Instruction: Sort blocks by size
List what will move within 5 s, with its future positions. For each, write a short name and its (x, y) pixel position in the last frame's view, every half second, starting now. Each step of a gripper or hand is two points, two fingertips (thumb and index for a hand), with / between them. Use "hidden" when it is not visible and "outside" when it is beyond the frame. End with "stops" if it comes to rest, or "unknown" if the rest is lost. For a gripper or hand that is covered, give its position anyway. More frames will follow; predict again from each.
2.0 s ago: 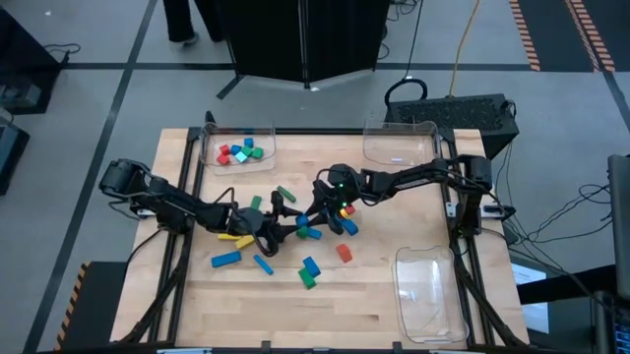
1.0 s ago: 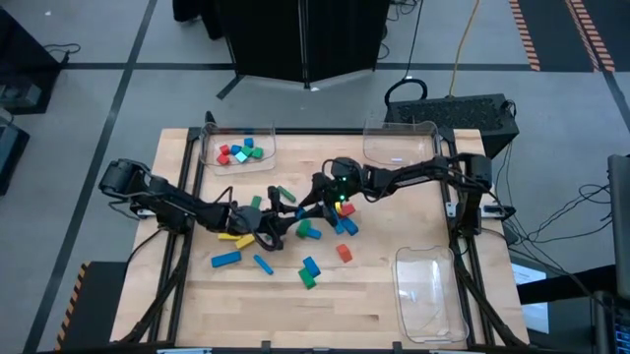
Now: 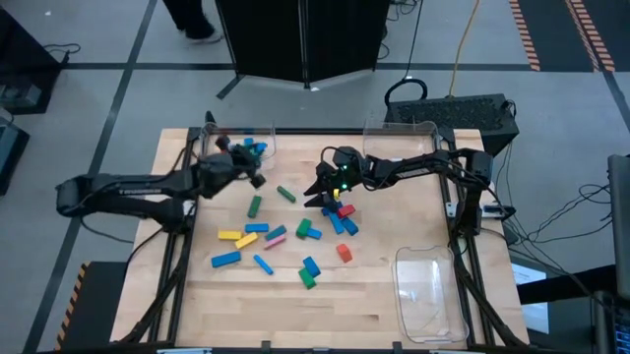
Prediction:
small blue cube: (260, 148) (239, 144) (232, 144) (231, 153) (230, 160) stops
hand on the left: outside outside outside outside (91, 17)/(84, 23) (61, 54)/(56, 60) (113, 63)/(108, 70) outside outside (124, 51)/(115, 60) (132, 42)/(125, 50)
robot's left gripper: (259, 144)/(263, 149) (236, 143)/(242, 145) (230, 143)/(236, 144) (227, 140)/(238, 144) (256, 143)/(264, 151) (272, 178)/(277, 189) (274, 195)/(279, 206) (280, 202)/(284, 213) stops
robot's right gripper: (304, 203)/(304, 194) (304, 201)/(304, 192) (304, 202)/(304, 192) (305, 203)/(306, 194) (334, 206)/(336, 194) (345, 228)/(347, 214) (347, 229)/(354, 216) (348, 230)/(356, 218) stops

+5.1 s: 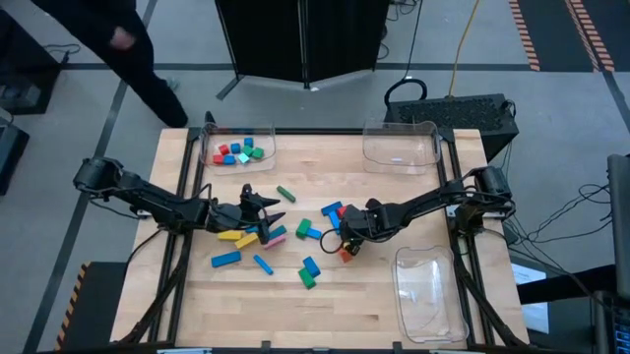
hand on the left: (134, 39)/(127, 47) (157, 9)/(151, 17) (138, 55)/(132, 62) (118, 100)/(114, 108) (148, 58)/(142, 65) (165, 33)/(159, 39) outside outside outside outside outside
hand on the right: outside (154, 3)/(159, 7) (174, 3)/(180, 8) (195, 3)/(201, 9) outside outside outside outside outside outside outside
robot's right gripper: (352, 230)/(356, 223) (358, 229)/(363, 222) (375, 208)/(380, 201) (385, 181)/(391, 175) (392, 160)/(399, 155) (389, 144)/(396, 142) (384, 150)/(390, 147) (384, 153)/(391, 149) (382, 152)/(390, 148) (383, 138)/(391, 134) (382, 139)/(390, 132)

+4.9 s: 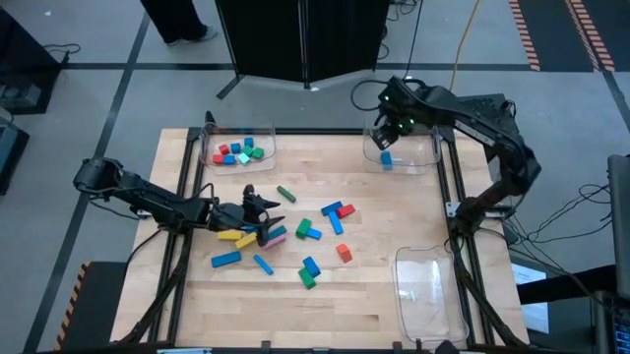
robot's left gripper: (281, 205)/(285, 217) (293, 218)/(295, 231) (294, 219)/(300, 241) (299, 222)/(309, 241) (299, 224)/(306, 236) (300, 224)/(306, 235) (301, 221)/(307, 232) (298, 223)/(304, 237) (299, 221)/(306, 236) (300, 220)/(305, 230) (288, 216)/(292, 224)
robot's right gripper: (385, 136)/(393, 130) (369, 159)/(375, 151) (369, 170)/(375, 161) (370, 174)/(376, 165) (371, 173)/(377, 164) (368, 176)/(375, 167) (355, 203)/(360, 194) (346, 211)/(351, 202) (339, 215)/(343, 206) stops

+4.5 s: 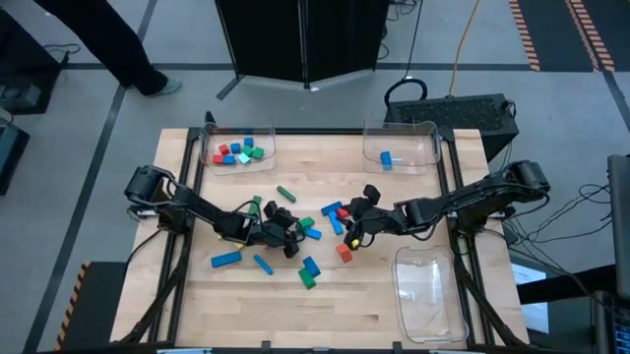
green triangular block: (305, 224) (306, 220) (308, 217) (308, 215) (309, 215) (309, 214) (311, 216) (313, 223) (316, 230) (317, 237) (318, 237)
hand on the left: outside outside (72, 66)/(65, 70) (87, 58)/(81, 64) (110, 38)/(104, 44) (131, 18)/(123, 25) (147, 10)/(139, 19) (151, 11)/(143, 19) (154, 12)/(147, 20) (148, 18)/(141, 25) (151, 26)/(144, 32)
robot's left gripper: (300, 220)/(305, 230) (288, 216)/(292, 224) (268, 209)/(273, 218) (288, 205)/(292, 218) (303, 212)/(308, 224) (309, 210)/(318, 227) (308, 212)/(312, 220) (308, 213)/(310, 221) (316, 227)/(316, 235) (318, 234)/(317, 242) (321, 234)/(320, 242)
robot's right gripper: (336, 217)/(340, 207) (338, 217)/(342, 207) (338, 216)/(342, 207) (337, 216)/(342, 207) (338, 216)/(342, 207) (338, 216)/(343, 207) (339, 216)/(344, 207) (337, 225)/(340, 214) (327, 242)/(329, 226) (322, 241)/(324, 226) (320, 243)/(321, 229)

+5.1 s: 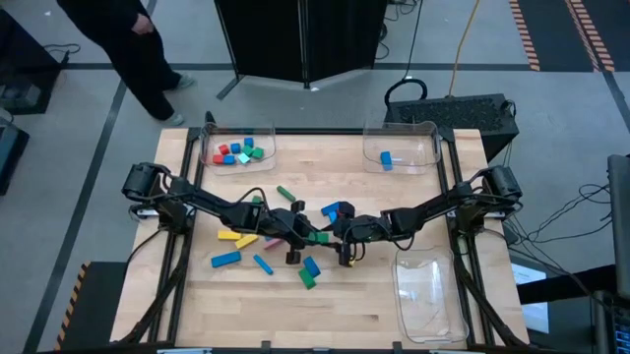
green triangular block: (318, 237) (318, 235) (322, 228) (342, 203) (361, 177) (380, 159) (388, 151) hidden hidden hidden (399, 157)
hand on the left: (153, 28)/(145, 33) (147, 31)/(139, 38) (137, 38)/(130, 45) (116, 56)/(109, 62) (95, 73)/(88, 79) (114, 82)/(106, 88) (183, 79)/(177, 90) outside (275, 110)/(268, 115) (320, 85)/(313, 91) (344, 98)/(337, 103)
hand on the right: outside outside outside outside (166, 16)/(176, 22) (192, 29)/(200, 34) (242, 28)/(249, 33) (282, 27)/(289, 32) (322, 35)/(330, 39) outside outside
robot's left gripper: (321, 233)/(320, 242) (320, 232)/(320, 242) (317, 223)/(319, 238) (302, 213)/(306, 233) (295, 212)/(300, 231) stops
robot's right gripper: (320, 242)/(321, 230) (321, 240)/(321, 232) (322, 237)/(322, 229) (332, 218)/(335, 210) (360, 184)/(364, 178) (381, 166)/(387, 161) (388, 157)/(395, 153) (396, 153)/(403, 149) (400, 148)/(407, 144) (406, 154)/(412, 150) (402, 152)/(412, 145)

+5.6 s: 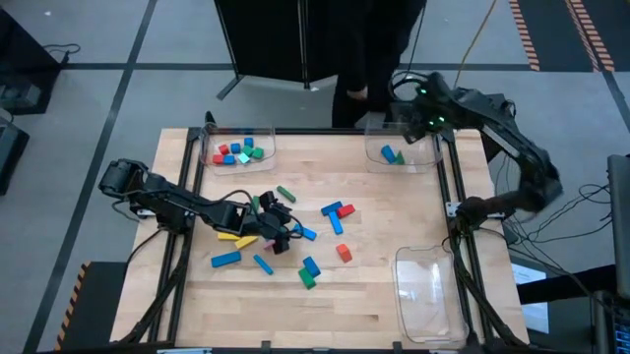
hand on the left: (366, 94)/(359, 99) (386, 68)/(379, 73) (368, 98)/(361, 103) (375, 94)/(368, 99) (369, 70)/(363, 76) (391, 43)/(387, 53) (430, 26)/(427, 39) (459, 29)/(452, 34) (447, 36)/(439, 40) (485, 40)/(476, 48) (605, 68)/(597, 75)
hand on the right: outside outside outside (460, 8)/(468, 12) (468, 10)/(474, 16) (450, 14)/(457, 17) (444, 16)/(450, 18) outside outside outside outside
robot's left gripper: (292, 210)/(298, 229) (294, 209)/(300, 229) (296, 211)/(301, 231) (297, 212)/(303, 232) (306, 222)/(310, 241) stops
robot's right gripper: (413, 131)/(425, 125) (404, 162)/(413, 156) (383, 185)/(389, 177) (364, 211)/(369, 201) (353, 225)/(357, 214) (350, 221)/(352, 209) (346, 221)/(346, 208) (343, 217)/(343, 204) (344, 215)/(343, 203) (341, 218)/(340, 211) (343, 223)/(342, 216)

